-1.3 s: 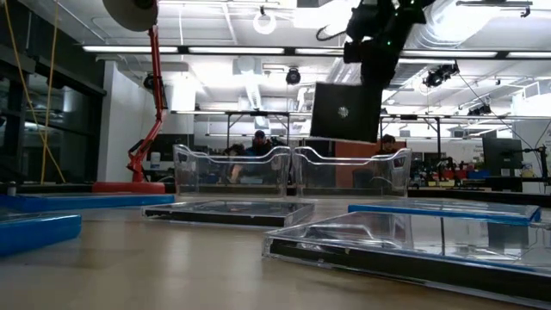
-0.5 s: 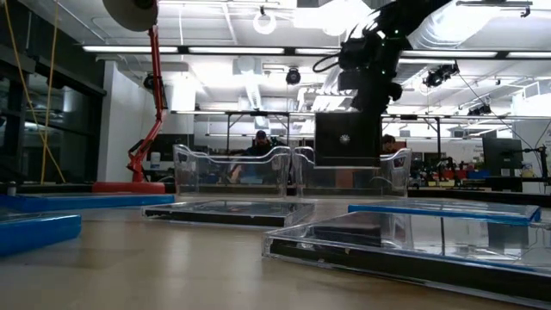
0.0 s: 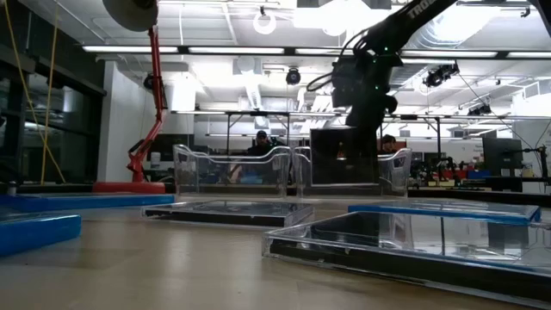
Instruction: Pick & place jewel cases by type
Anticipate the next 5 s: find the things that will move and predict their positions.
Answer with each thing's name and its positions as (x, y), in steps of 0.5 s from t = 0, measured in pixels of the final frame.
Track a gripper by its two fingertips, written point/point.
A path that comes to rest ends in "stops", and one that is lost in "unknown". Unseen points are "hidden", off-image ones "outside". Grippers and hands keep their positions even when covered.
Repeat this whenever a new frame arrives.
clear jewel case with black tray: (344, 158) (344, 161) (343, 164) (343, 167) (346, 167) (349, 167) (348, 167) (346, 170) (345, 179) (345, 188) (344, 195)
robot's left gripper: outside outside outside outside outside outside outside outside outside (163, 11)/outside outside
robot's right gripper: (356, 151)/(356, 151) (346, 148)/(346, 148) (355, 161)/(355, 161) (358, 164)/(358, 164) (361, 165)/(359, 166) (364, 162)/(360, 164) (358, 135)/(355, 137) (337, 79)/(337, 85) (322, 34)/(320, 49) (314, 38)/(313, 57) (323, 48)/(321, 66)

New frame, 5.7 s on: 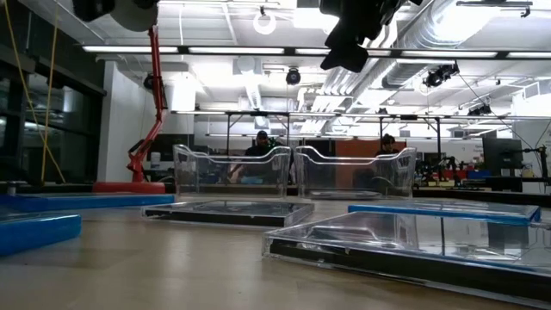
robot's left gripper: outside (131, 52)/(148, 21) (96, 133)/(115, 115) (133, 166)/(159, 144) (146, 187)/(173, 164) (147, 199)/(173, 171) (139, 204)/(166, 177) (134, 207)/(161, 180) (126, 214)/(155, 187) (135, 217)/(165, 192) (148, 214)/(177, 189)
robot's right gripper: (326, 45)/(322, 64) (326, 37)/(323, 59) (324, 40)/(326, 62) (293, 82)/(301, 102) (292, 96)/(300, 113) (305, 138)/(315, 157) (314, 150)/(324, 170) (314, 152)/(324, 171) (317, 156)/(328, 174) (326, 171)/(338, 191) (318, 168)/(330, 189)

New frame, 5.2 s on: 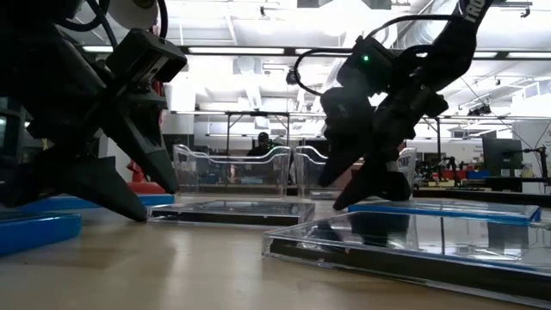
clear jewel case with black tray: (234, 212) (234, 212) (238, 212) (259, 211) (271, 214) (269, 195) (257, 159) (261, 169) (269, 178) (266, 176) (266, 168)
blue disc case: (446, 211) (448, 211) (456, 212) stops
robot's left gripper: (149, 214)/(178, 188) (150, 213)/(179, 187) (169, 207)/(196, 183) (190, 225)/(218, 199) (193, 226)/(222, 200) (187, 231)/(216, 206) (186, 231)/(214, 208) (189, 229)/(216, 206) stops
robot's right gripper: (322, 187)/(335, 207) (314, 190)/(327, 213) (316, 191)/(329, 215) (301, 199)/(318, 222) (271, 180)/(288, 205) (264, 135)/(277, 164) (264, 77)/(271, 116) (265, 96)/(275, 133) (270, 124)/(283, 156) (276, 137)/(280, 149) (278, 139)/(279, 143)

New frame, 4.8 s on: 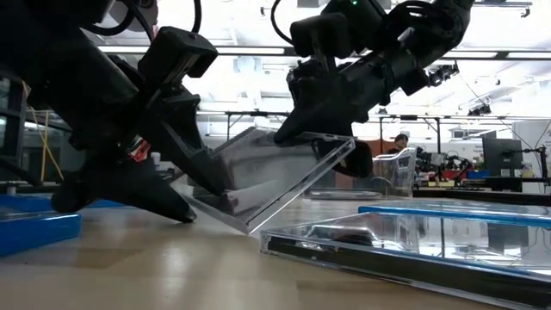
clear jewel case with black tray: (265, 175) (267, 158) (296, 90) hidden hidden hidden hidden hidden hidden hidden hidden
robot's left gripper: (190, 228)/(216, 206) (194, 199)/(216, 180) (173, 145)/(191, 130) (177, 125)/(192, 108) (180, 126)/(194, 110) (187, 156)/(202, 141) (193, 154)/(209, 138) (193, 154)/(209, 137) (195, 152)/(211, 135) (202, 145)/(219, 127) (204, 143)/(221, 124)
robot's right gripper: (277, 140)/(279, 144) (279, 119)/(280, 121) (317, 65)/(318, 67) outside outside outside outside outside outside outside outside

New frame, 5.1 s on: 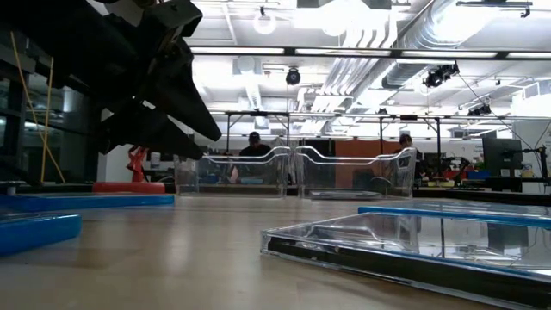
clear jewel case with black tray: hidden hidden (352, 58) (353, 79) (353, 92) (352, 82) (360, 94) (345, 106) (338, 114) (334, 122) (340, 133)
robot's left gripper: (204, 143)/(221, 124) (204, 143)/(220, 125) (209, 113)/(222, 92) (239, 38)/(246, 15) (252, 36)/(259, 15) (256, 38)/(263, 20) outside outside outside outside outside
robot's right gripper: outside (358, 8)/(359, 9) (358, 32)/(358, 33) (363, 52)/(364, 52) (355, 75)/(355, 75) (355, 59)/(355, 60) (385, 81)/(386, 82) (358, 90)/(358, 90) (348, 103)/(349, 104) (347, 105)/(347, 106) (358, 118)/(358, 119)

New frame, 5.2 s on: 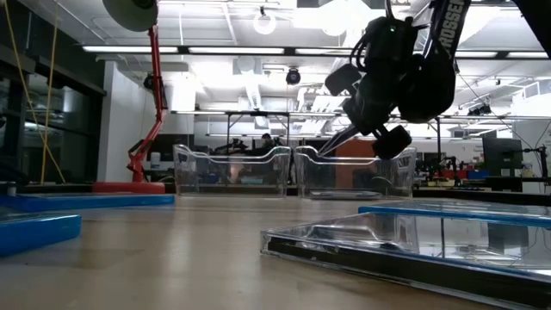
clear jewel case with black tray: (343, 138) (337, 146) (332, 154) (326, 160) (321, 162) (336, 166) (339, 167) (348, 178) (355, 189) stops
robot's right gripper: (360, 120)/(360, 120) (356, 124)/(357, 125) (343, 135)/(344, 136) (337, 143)/(338, 144) (328, 143)/(334, 149) (328, 141)/(337, 149) (330, 128)/(341, 141) (320, 106)/(328, 123) (311, 28)/(314, 47) outside outside

